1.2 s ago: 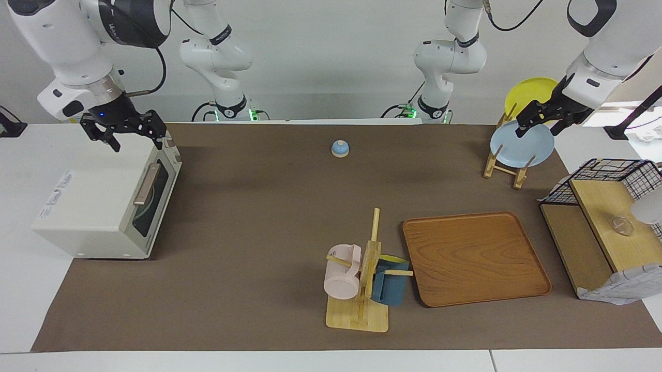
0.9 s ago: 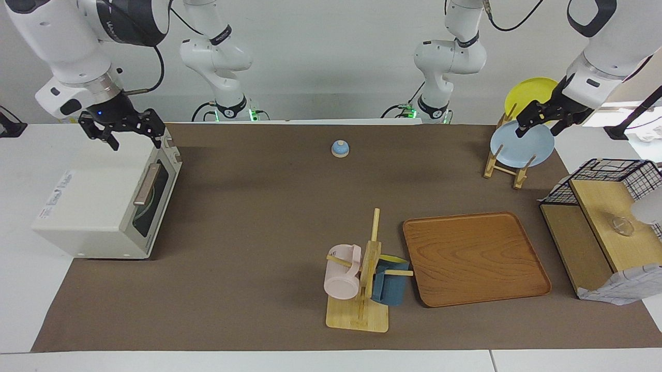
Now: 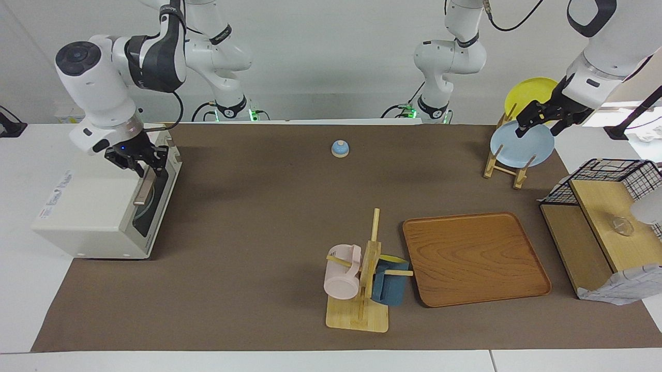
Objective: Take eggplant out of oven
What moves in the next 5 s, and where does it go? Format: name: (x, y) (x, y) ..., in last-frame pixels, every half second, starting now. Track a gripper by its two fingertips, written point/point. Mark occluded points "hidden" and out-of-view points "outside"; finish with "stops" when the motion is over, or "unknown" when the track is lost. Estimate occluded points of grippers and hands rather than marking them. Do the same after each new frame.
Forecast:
oven door: (153, 198) (153, 198) (178, 209) (186, 214) stops
pale green plate: hidden hidden (147, 200) (147, 201) (151, 206) (151, 208) (212, 216) (300, 217) (339, 217) (352, 216) (353, 216)
dark purple eggplant: hidden hidden hidden hidden (146, 210) (147, 211) (207, 216) (291, 216) (330, 216) (344, 216) (345, 216)
robot's left gripper: (521, 134)/(554, 132) (521, 134)/(554, 132) (521, 134)/(554, 132) (521, 134)/(554, 132) (521, 134)/(554, 132) (521, 134)/(554, 132) (521, 134)/(553, 132) (528, 135)/(558, 131) (481, 161)/(510, 158) (381, 194)/(407, 189) (336, 214)/(359, 209)
robot's right gripper: (142, 175)/(157, 175) (147, 182)/(147, 182) (202, 217)/(202, 217) (198, 225)/(211, 226) (167, 209)/(187, 212) (177, 212)/(190, 213) (209, 208)/(210, 208) (332, 219)/(333, 219) (374, 216)/(380, 218) (310, 212)/(324, 217) (230, 221)/(232, 221)

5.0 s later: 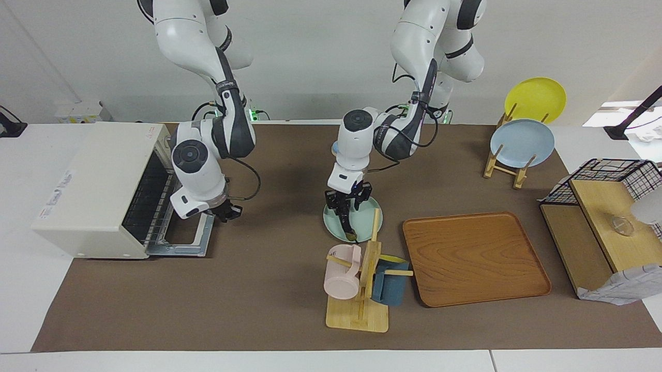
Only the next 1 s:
oven door: (186, 214) (184, 212) (166, 204)
dark purple eggplant: (345, 216) (383, 224) (450, 244)
robot's left gripper: (336, 215)/(357, 209) (350, 215)/(360, 212) (460, 237)/(471, 235)
robot's right gripper: (226, 220)/(227, 221) (216, 221)/(216, 221) (179, 195)/(180, 195)

